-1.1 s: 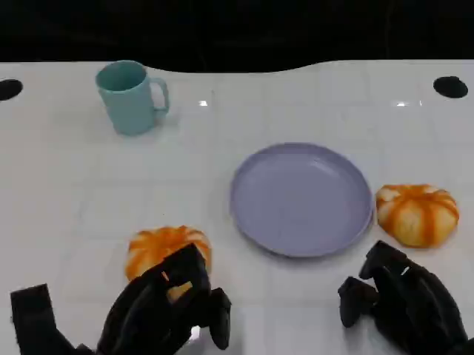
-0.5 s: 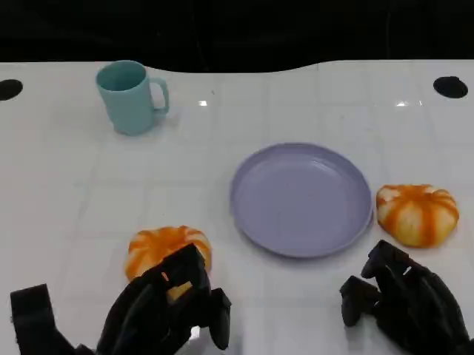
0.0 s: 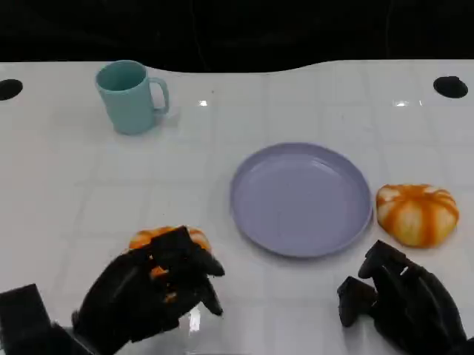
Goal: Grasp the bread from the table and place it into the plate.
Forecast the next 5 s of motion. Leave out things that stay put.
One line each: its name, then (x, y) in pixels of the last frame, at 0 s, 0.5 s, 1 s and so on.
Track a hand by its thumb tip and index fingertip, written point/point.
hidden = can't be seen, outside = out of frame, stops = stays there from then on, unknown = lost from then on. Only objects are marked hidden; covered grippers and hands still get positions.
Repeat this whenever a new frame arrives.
orange striped bread roll: (169, 264) (169, 264) (170, 263) (171, 262) (171, 256) (179, 237) (193, 211) (242, 187) (284, 177) (284, 189) (290, 206)
left black robot hand: (218, 313)/(221, 272) (171, 319)/(207, 231) (167, 310)/(202, 233) (163, 302)/(197, 234) (166, 288)/(190, 236) (177, 267)/(194, 218) (191, 243)/(205, 189) (237, 219)/(254, 164) (275, 208)/(301, 155) (271, 215)/(305, 159) (270, 218)/(302, 151)

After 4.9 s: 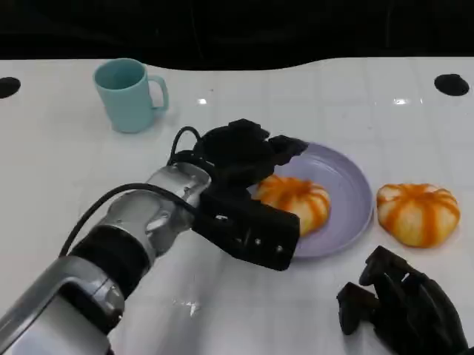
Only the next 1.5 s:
left black robot hand: (270, 218)/(305, 146) (271, 216)/(288, 174) (245, 272)/(247, 225) (220, 328)/(207, 277)

